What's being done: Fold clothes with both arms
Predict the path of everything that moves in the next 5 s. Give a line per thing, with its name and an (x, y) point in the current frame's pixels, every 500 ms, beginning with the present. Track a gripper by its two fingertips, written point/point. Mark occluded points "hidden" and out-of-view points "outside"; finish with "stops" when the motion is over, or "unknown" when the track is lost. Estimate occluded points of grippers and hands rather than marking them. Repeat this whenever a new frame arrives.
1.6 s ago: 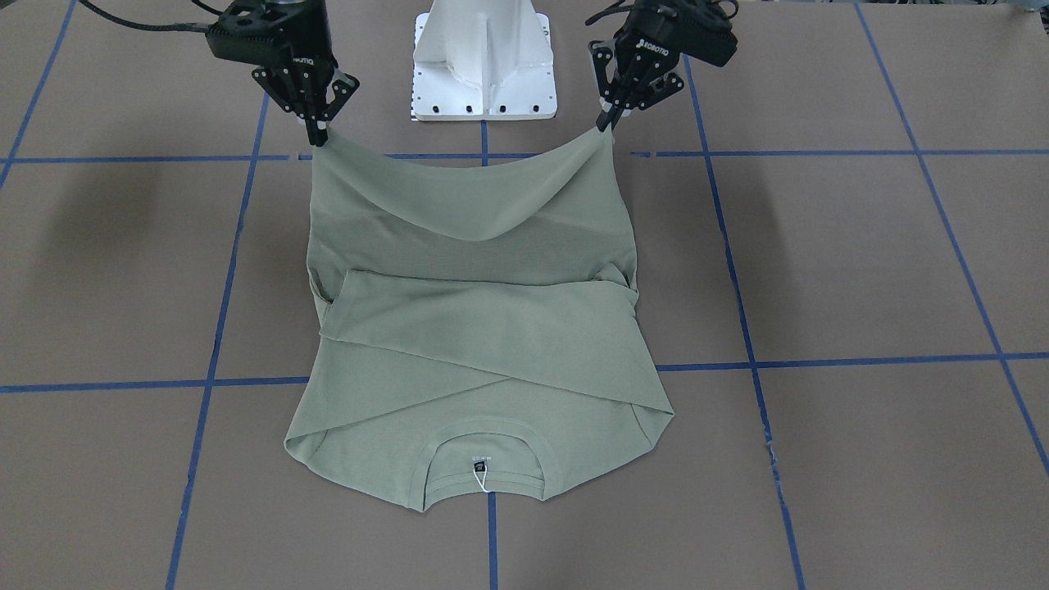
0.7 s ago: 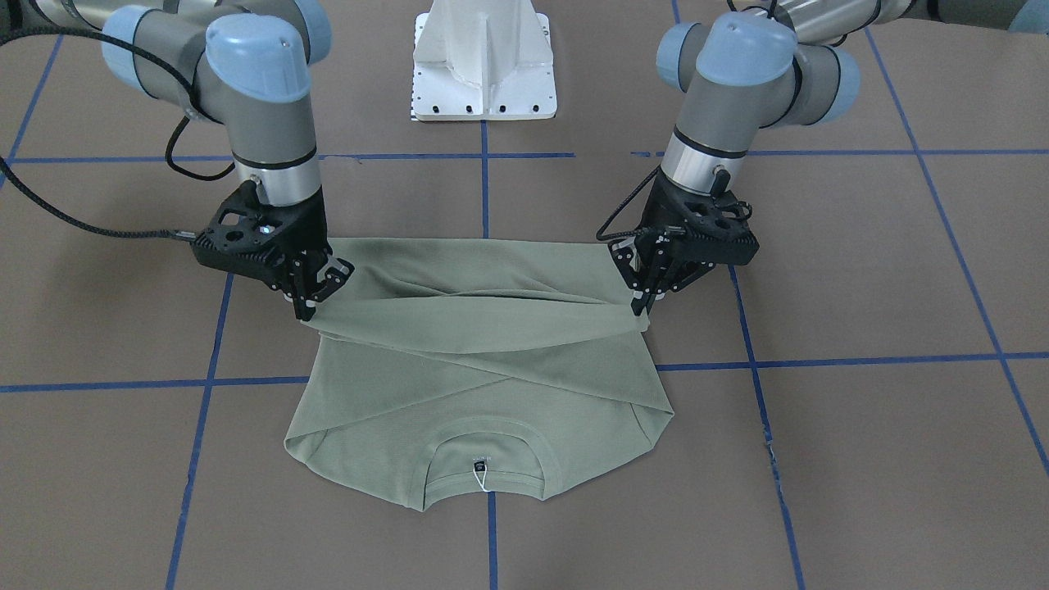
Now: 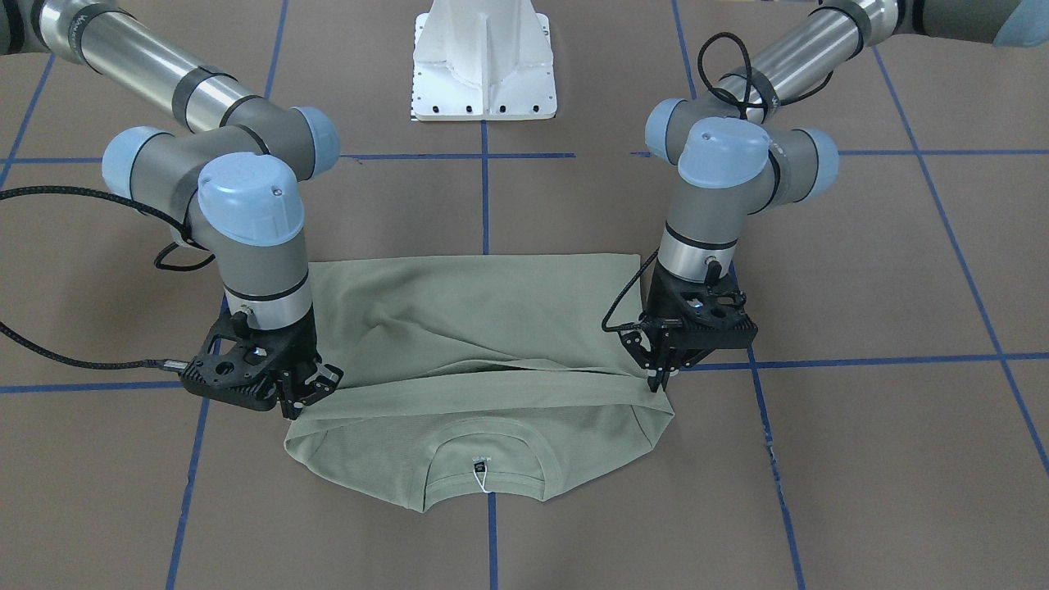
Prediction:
green t-shirt: (479, 364) (479, 365) (479, 366) (479, 367) (479, 367) (479, 367) (479, 367) (490, 371) (543, 390) (588, 408) (600, 421)
robot's left gripper: (656, 387)/(654, 387) (666, 410)/(664, 410) (672, 417)/(647, 414) (702, 342)/(641, 322) (676, 277)/(628, 263) (651, 275)/(617, 268) (640, 274)/(620, 271) (623, 267)/(622, 266) (689, 312)/(688, 311) (799, 445)/(797, 445) (834, 531)/(831, 530)
robot's right gripper: (296, 413)/(295, 413) (282, 426)/(281, 426) (316, 433)/(284, 427) (330, 415)/(261, 411) (332, 412)/(262, 408) (334, 410)/(264, 407) (334, 410)/(264, 406) (333, 410)/(263, 406) (333, 410)/(263, 406) (337, 408)/(267, 405) (345, 405)/(276, 401)

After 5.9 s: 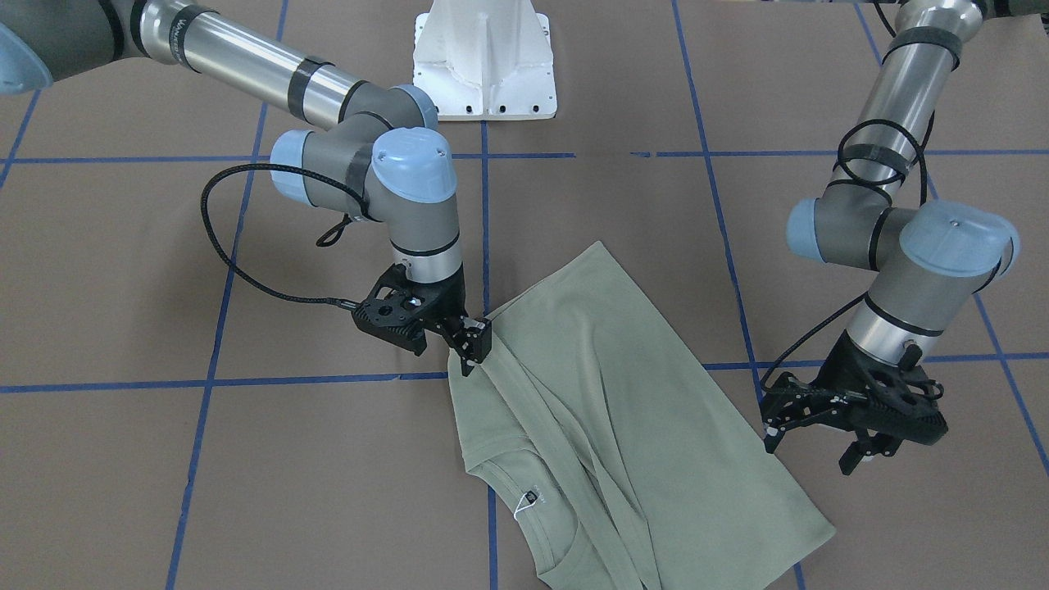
green t-shirt: (623, 446) (623, 446) (623, 446) (623, 446) (623, 445) (576, 403) (518, 352) (514, 343) stops
robot's left gripper: (839, 469)/(769, 449) (834, 465)/(766, 445) (834, 464)/(766, 445) (833, 464)/(765, 444) (830, 463)/(762, 442) (827, 458)/(760, 437) (825, 457)/(759, 435) (823, 456)/(757, 434) (820, 455)/(754, 433) stops
robot's right gripper: (468, 372)/(424, 354) (473, 368)/(433, 351) (472, 363)/(439, 350) (464, 361)/(449, 355) (455, 354)/(454, 354) (419, 278)/(418, 278) (409, 191)/(408, 191) (419, 168)/(410, 167) (441, 171)/(390, 170) (461, 183)/(408, 189) (454, 197)/(423, 203)

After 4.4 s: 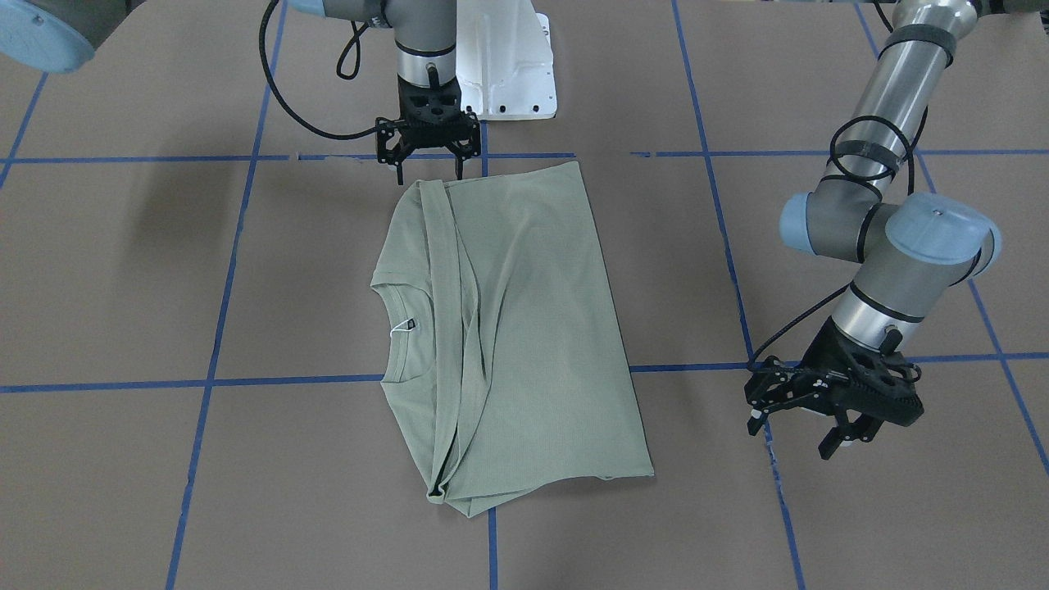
robot's left gripper: (818, 455)/(753, 432) (813, 452)/(748, 431) (812, 451)/(747, 431) (811, 451)/(746, 430) (808, 450)/(744, 429) (807, 450)/(743, 429) (806, 449)/(742, 428) (806, 449)/(742, 428) (801, 447)/(737, 426) stops
robot's right gripper: (458, 178)/(403, 183) (455, 196)/(422, 203) (454, 200)/(431, 205) (444, 202)/(443, 202) (434, 201)/(434, 201) (447, 198)/(430, 201) (472, 195)/(432, 202) (464, 197)/(434, 203) (452, 200)/(427, 205) (437, 202)/(436, 202) (392, 194)/(391, 195)

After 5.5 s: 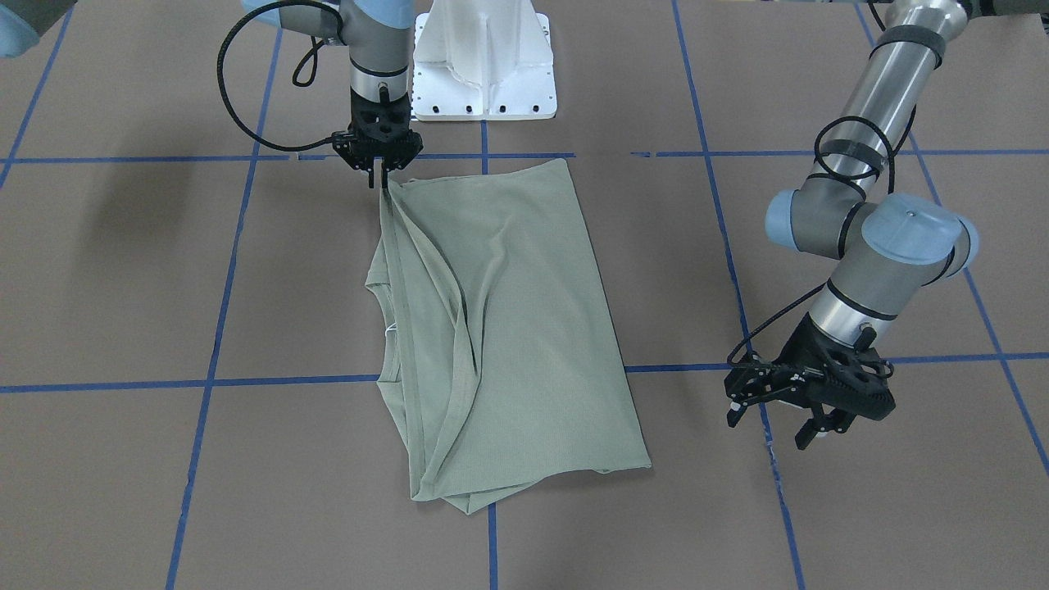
robot's left gripper: (795, 445)/(732, 423) (793, 444)/(730, 423) (791, 440)/(729, 419) (787, 434)/(726, 413) (786, 434)/(726, 412) (786, 434)/(726, 412) (785, 433)/(725, 412) (785, 433)/(725, 412) (766, 419)/(708, 399) (690, 306)/(641, 287) (613, 187)/(574, 179)
robot's right gripper: (389, 186)/(371, 186) (433, 213)/(379, 217) (464, 258)/(407, 263) (477, 299)/(444, 302) (468, 305)/(457, 306) (452, 314)/(451, 314) (390, 320)/(390, 320) (383, 313)/(361, 315) (406, 297)/(346, 305) (372, 243)/(318, 247) (373, 221)/(328, 222)

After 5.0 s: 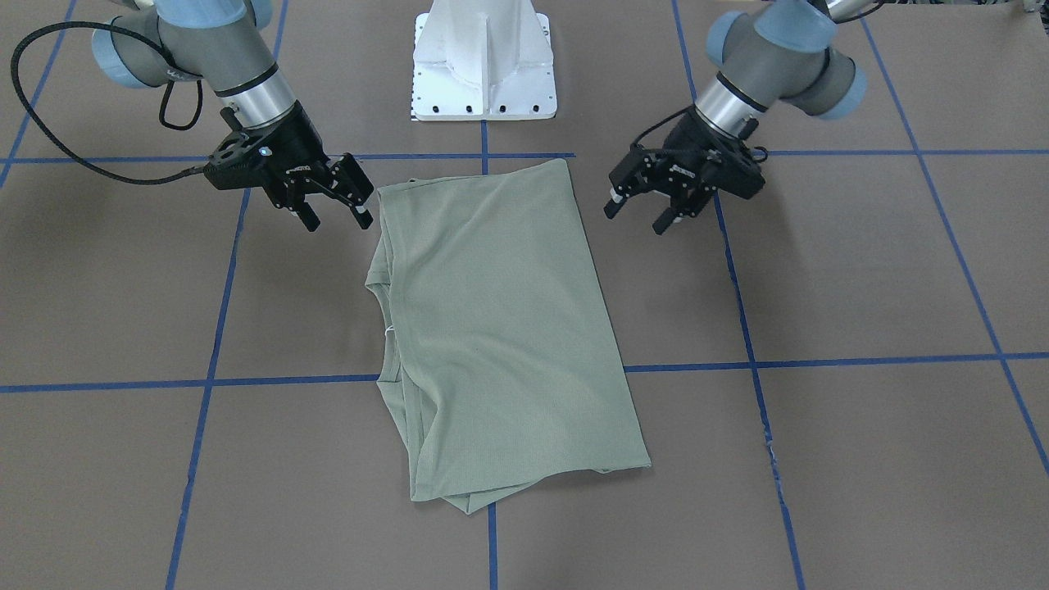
robot's left gripper: (619, 192)/(579, 183) (582, 172)/(555, 172) (569, 173)/(543, 175) (570, 171)/(543, 174) (567, 168)/(540, 170) (566, 168)/(539, 170) (561, 168)/(537, 169) (552, 171)/(542, 172) stops
robot's right gripper: (372, 222)/(327, 223) (376, 219)/(332, 220) (376, 219)/(332, 220) (377, 219)/(333, 220) (378, 218)/(334, 220) (381, 216)/(338, 218) (383, 215)/(340, 217) (389, 211)/(345, 214) (412, 208)/(371, 200) (429, 199)/(388, 187) (435, 202)/(395, 189)

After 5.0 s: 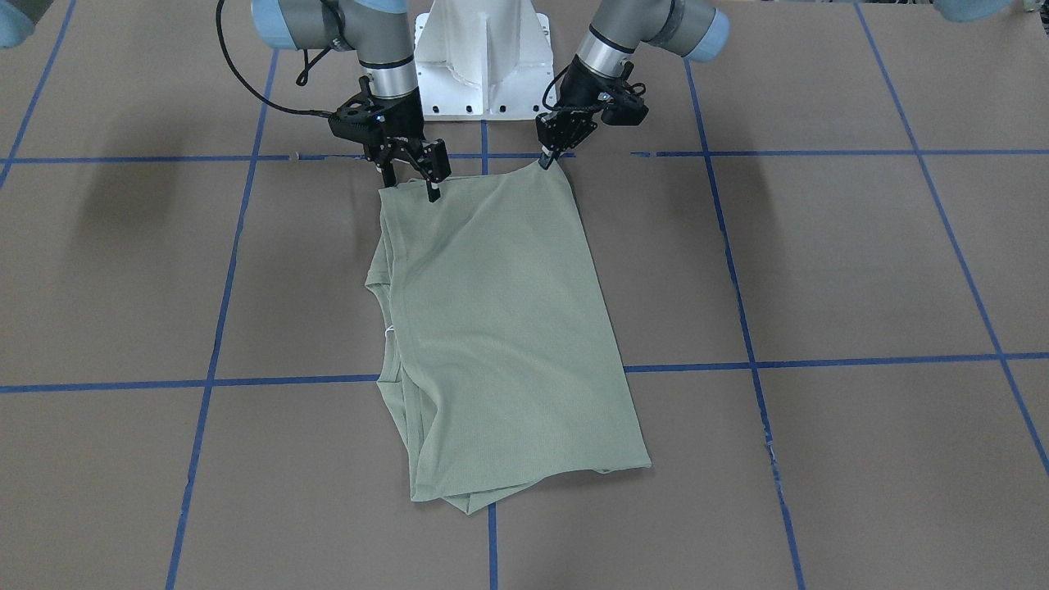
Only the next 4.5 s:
green t-shirt: (502, 333) (502, 333) (502, 333) (502, 333) (502, 333) (502, 331) (501, 318) (499, 286) (497, 257) (498, 271)
robot's left gripper: (544, 168)/(543, 169) (544, 168)/(543, 169) (544, 168)/(543, 168) (544, 168)/(543, 168) (544, 168)/(543, 168) (543, 162)/(542, 162) (549, 75)/(547, 75) (553, 66)/(551, 65) (575, 183)/(572, 182) (598, 261)/(596, 261)
robot's right gripper: (434, 202)/(393, 189) (439, 206)/(399, 193) (437, 209)/(399, 197) (436, 209)/(402, 198) (431, 208)/(418, 203) (428, 199)/(425, 198) (413, 121)/(409, 120) (413, 116)/(409, 115) (425, 204)/(421, 202) (442, 265)/(438, 264)

